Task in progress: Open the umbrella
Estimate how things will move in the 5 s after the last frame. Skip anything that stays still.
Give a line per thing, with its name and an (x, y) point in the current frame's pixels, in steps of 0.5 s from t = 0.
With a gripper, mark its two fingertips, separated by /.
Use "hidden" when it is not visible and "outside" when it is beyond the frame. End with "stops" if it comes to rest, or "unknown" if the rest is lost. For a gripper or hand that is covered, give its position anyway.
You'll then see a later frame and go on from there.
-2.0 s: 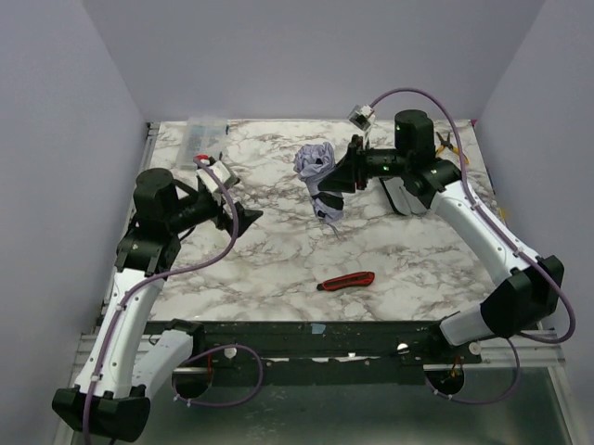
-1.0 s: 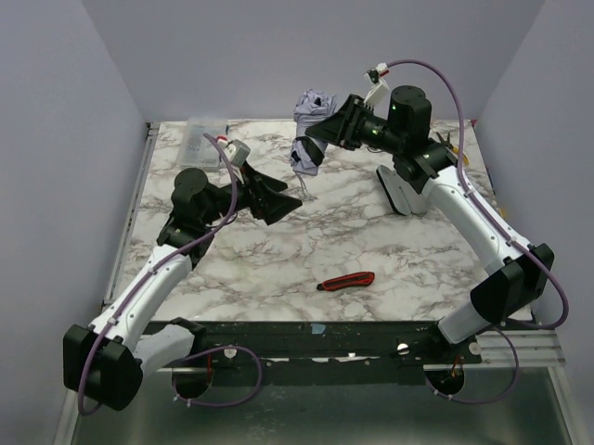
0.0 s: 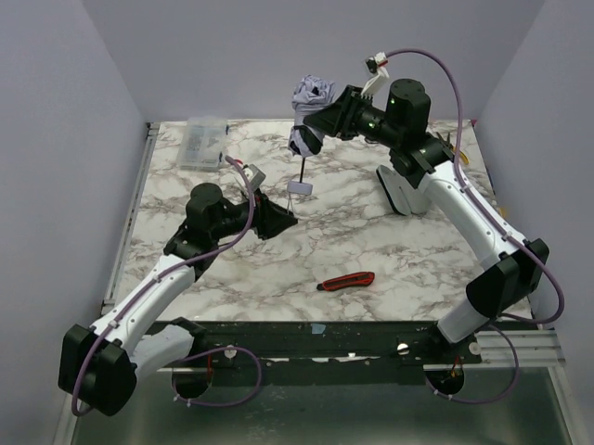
lavender and black folding umbrella: (309, 125) (309, 141) (308, 140) (312, 134) (318, 117) (322, 111) (325, 104) (330, 142) (325, 161) (322, 164) (315, 159)
robot's left gripper: (294, 215)/(298, 219) (287, 178)/(299, 193) (300, 172)/(313, 183) (310, 189)/(314, 192) (301, 223)/(306, 226) (297, 244)/(304, 249) (298, 243)/(306, 248) (301, 204)/(321, 224) (278, 141)/(298, 166) (296, 149)/(313, 163) (317, 154)/(318, 155)
robot's right gripper: (308, 117)/(315, 117) (308, 136)/(313, 134) (305, 135)/(311, 133) (310, 126)/(317, 124) (322, 84)/(330, 82) (329, 70)/(337, 69) (331, 70)/(339, 70) (332, 113)/(338, 111) (326, 127)/(328, 124) (321, 132)/(323, 129) (320, 131)/(321, 128)

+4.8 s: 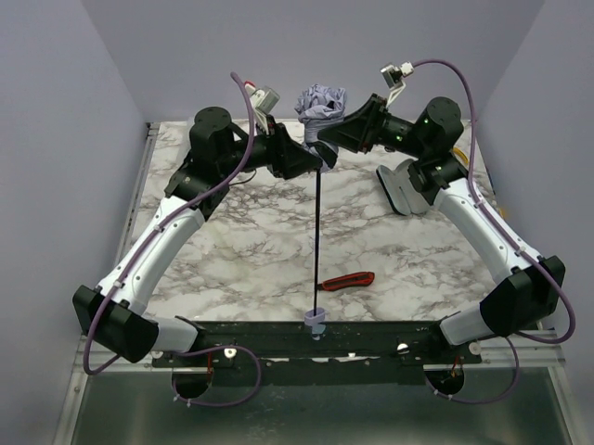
lavender and black folding umbrella: (320, 164) (306, 152) (298, 148) (291, 146) (285, 145) (296, 146) (296, 146) (299, 143) (293, 134) (316, 121) (335, 109)
robot's left gripper: (314, 153)/(321, 158) (303, 148)/(304, 148) (295, 134)/(296, 135) (265, 91)/(268, 95) (283, 141)/(283, 143) (289, 139)/(289, 140) (288, 140)/(288, 141) (289, 137)/(289, 138) (287, 125)/(286, 126) (273, 131)/(274, 144) (282, 119)/(297, 137)
robot's right gripper: (319, 133)/(321, 130) (334, 115)/(341, 104) (330, 120)/(339, 107) (368, 85)/(382, 87) (348, 136)/(352, 139) (324, 175)/(326, 171) (327, 157)/(329, 154) (301, 174)/(305, 170) (303, 186)/(304, 185) (308, 177)/(310, 175) (329, 159)/(335, 158)

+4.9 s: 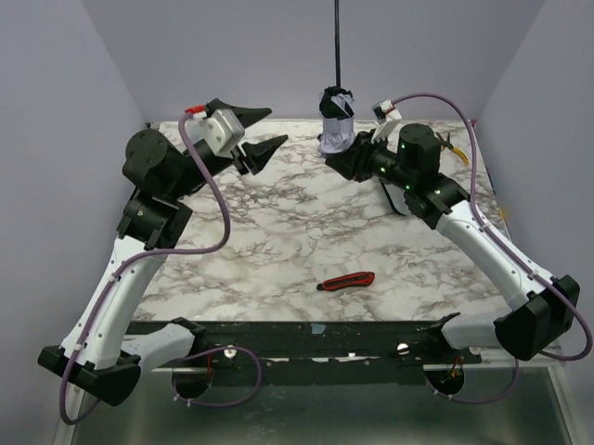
lavender and black folding umbrella: (336, 108) (325, 113) (321, 114) (319, 119) (311, 125) (302, 135) (296, 145) (288, 151) (255, 163) (283, 211) (293, 213)
robot's left gripper: (273, 112)/(288, 134) (307, 139)/(322, 142) (314, 133)/(321, 133) (312, 136)/(312, 136) (284, 145)/(285, 145) (254, 120)/(271, 125) (280, 106)/(291, 110) (293, 109)/(294, 110) (252, 120)/(253, 121) (293, 170)/(294, 172) (286, 157)/(288, 158)
robot's right gripper: (328, 159)/(333, 157) (323, 163)/(330, 160) (321, 165)/(328, 161) (321, 167)/(327, 164) (311, 177)/(317, 173) (310, 182)/(316, 178) (305, 193)/(309, 187) (304, 196)/(309, 189) (322, 193)/(343, 178) (365, 177)/(392, 168) (363, 180)/(389, 169)

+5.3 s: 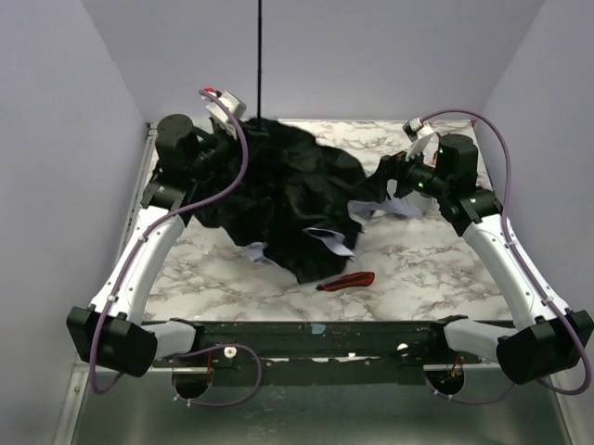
lavender and black folding umbrella: (282, 193) (276, 190) (270, 148) (262, 108) (248, 104) (241, 101) (235, 95) (236, 95) (237, 95) (237, 90) (236, 83)
robot's left gripper: (271, 134)/(272, 136) (285, 135)/(286, 137) (304, 150)/(305, 153) (297, 120)/(297, 123) (294, 123)/(294, 125) (293, 120)/(292, 122) (284, 112)/(283, 113) (275, 102)/(274, 105) (270, 95)/(270, 98) (269, 88)/(268, 91) (267, 74)/(267, 78)
robot's right gripper: (359, 183)/(384, 172) (361, 172)/(387, 158) (364, 186)/(389, 168) (362, 163)/(386, 146) (350, 164)/(363, 146) (337, 217)/(346, 202) (343, 226)/(344, 225) (340, 224)/(341, 224) (335, 218)/(336, 217) (333, 211)/(333, 210) (332, 202)/(333, 201)

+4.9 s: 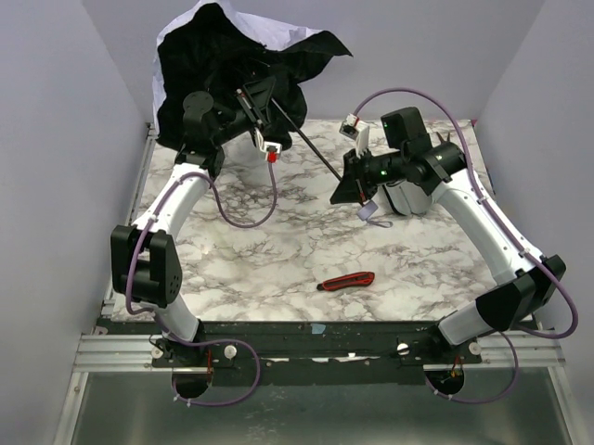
lavender and black folding umbrella: (237, 82) (228, 90) (198, 95) (187, 109) (204, 130) (216, 137) (209, 117) (219, 117) (249, 129) (291, 204) (297, 204)
robot's left gripper: (268, 76)/(267, 79) (252, 66)/(251, 70) (209, 75)/(209, 80) (221, 62)/(224, 68) (231, 57)/(234, 64) (249, 83)/(250, 89) (252, 80)/(252, 85) (256, 66)/(257, 72) (251, 42)/(256, 46) (310, 131)/(312, 134) (320, 134)/(322, 138)
robot's right gripper: (332, 203)/(333, 202) (333, 197)/(334, 196) (330, 189)/(341, 168) (373, 96)/(411, 85) (410, 83)/(459, 57) (359, 158)/(382, 115) (337, 182)/(354, 153) (352, 184)/(368, 139) (335, 167)/(352, 136) (327, 105)/(349, 82) (310, 87)/(334, 77)

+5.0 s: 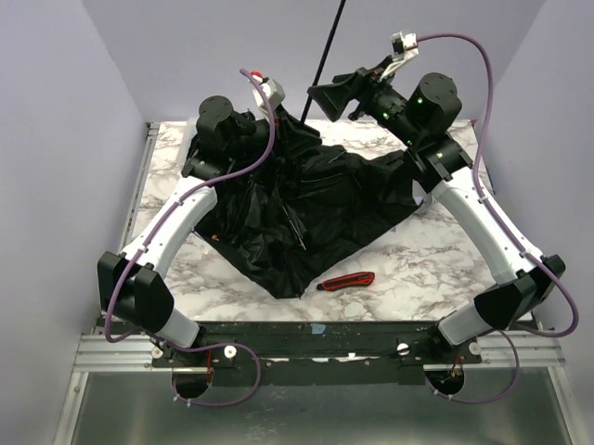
lavender and black folding umbrella: (297, 204) (299, 202) (306, 193) (307, 195) (306, 187) (305, 184) (303, 180) (302, 176) (298, 180) (295, 184) (292, 186)
robot's left gripper: (320, 134)/(322, 138) (316, 134)/(322, 147) (285, 113)/(298, 138) (293, 146)/(302, 161) (305, 128)/(309, 133) (305, 126)/(308, 130) (303, 111)/(308, 116) (299, 115)/(308, 123) (294, 132)/(307, 140) (296, 132)/(308, 139) (306, 141)/(307, 142)
robot's right gripper: (309, 87)/(333, 77) (308, 86)/(309, 85) (312, 105)/(314, 104) (301, 130)/(302, 129) (299, 110)/(300, 109) (299, 97)/(301, 97) (304, 79)/(305, 79) (307, 82)/(308, 81) (306, 94)/(307, 93) (307, 89)/(308, 88) (309, 96)/(310, 96)

